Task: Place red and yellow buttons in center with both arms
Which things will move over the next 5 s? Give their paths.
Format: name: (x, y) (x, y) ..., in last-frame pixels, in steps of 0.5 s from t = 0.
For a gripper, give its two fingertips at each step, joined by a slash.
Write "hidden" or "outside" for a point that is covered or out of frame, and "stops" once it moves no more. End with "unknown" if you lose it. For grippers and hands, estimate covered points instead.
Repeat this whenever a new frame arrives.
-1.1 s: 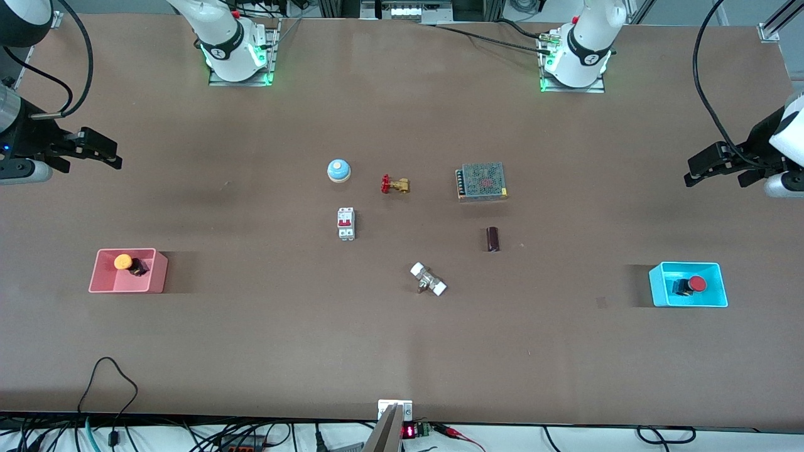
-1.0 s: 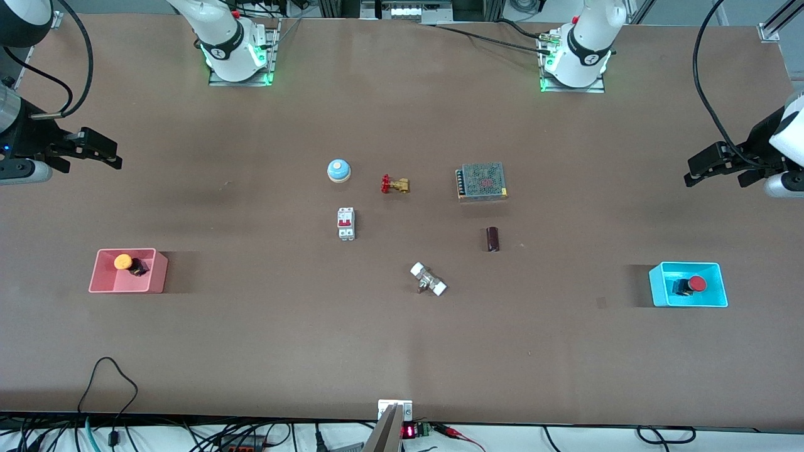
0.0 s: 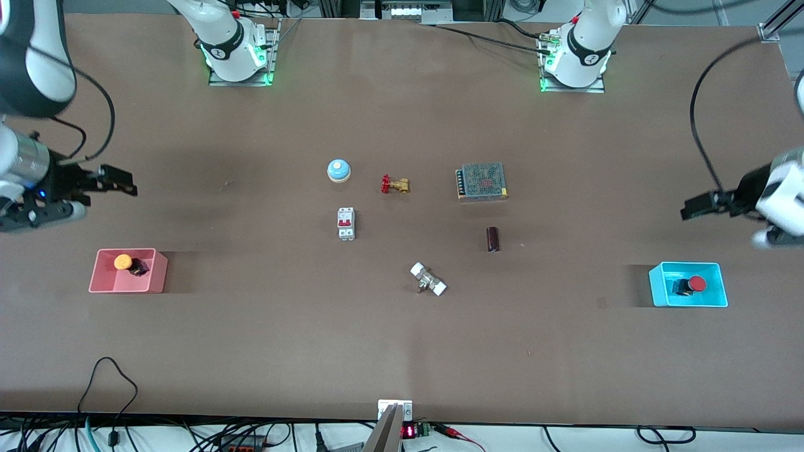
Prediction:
yellow push button: (129, 264) (129, 264) (129, 264) (129, 264) (129, 264) (129, 264) (129, 264) (129, 264) (128, 266) (104, 266) (131, 242)
red push button: (691, 285) (691, 285) (691, 285) (691, 285) (691, 285) (691, 285) (691, 285) (691, 285) (691, 285) (719, 290) (669, 249)
robot's left gripper: (682, 217)/(726, 214) (668, 259)/(707, 255) (676, 279)/(713, 276) (681, 285)/(717, 284) (678, 282)/(713, 284) (671, 280)/(706, 281) (670, 279)/(703, 281) (677, 280)/(694, 281) (680, 282)/(694, 283) (705, 286)/(721, 287) (641, 236)/(656, 237)
robot's right gripper: (91, 203)/(134, 193) (91, 249)/(129, 232) (87, 272)/(124, 256) (93, 281)/(130, 266) (103, 281)/(139, 267) (109, 277)/(143, 263) (112, 275)/(140, 262) (119, 273)/(137, 265) (122, 272)/(135, 266) (96, 273)/(111, 267) (143, 244)/(159, 240)

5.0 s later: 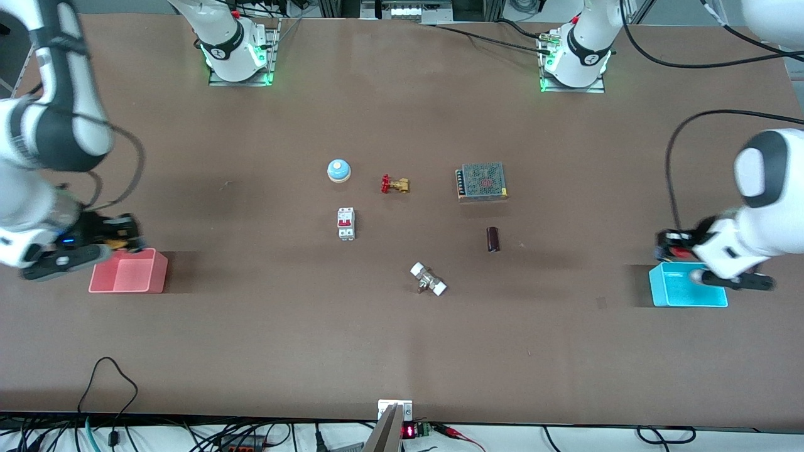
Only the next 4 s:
yellow push button: (123, 242) (233, 240) (270, 239) stops
red push button: (675, 250) (598, 233) (574, 233) (568, 240) stops
robot's left gripper: (649, 239)/(665, 240) (581, 224)/(595, 225) (567, 226)/(581, 227) (561, 235)/(574, 233) (558, 239)/(572, 235) (560, 251)/(592, 242) (612, 256)/(651, 250) (661, 240)/(705, 237) (693, 209)/(741, 205)
robot's right gripper: (134, 245)/(150, 241) (234, 249)/(248, 246) (262, 247)/(275, 245) (266, 248)/(278, 246) (261, 249)/(284, 246) (232, 245)/(270, 242) (72, 164)/(124, 162) (60, 167)/(111, 167) (71, 171)/(119, 170)

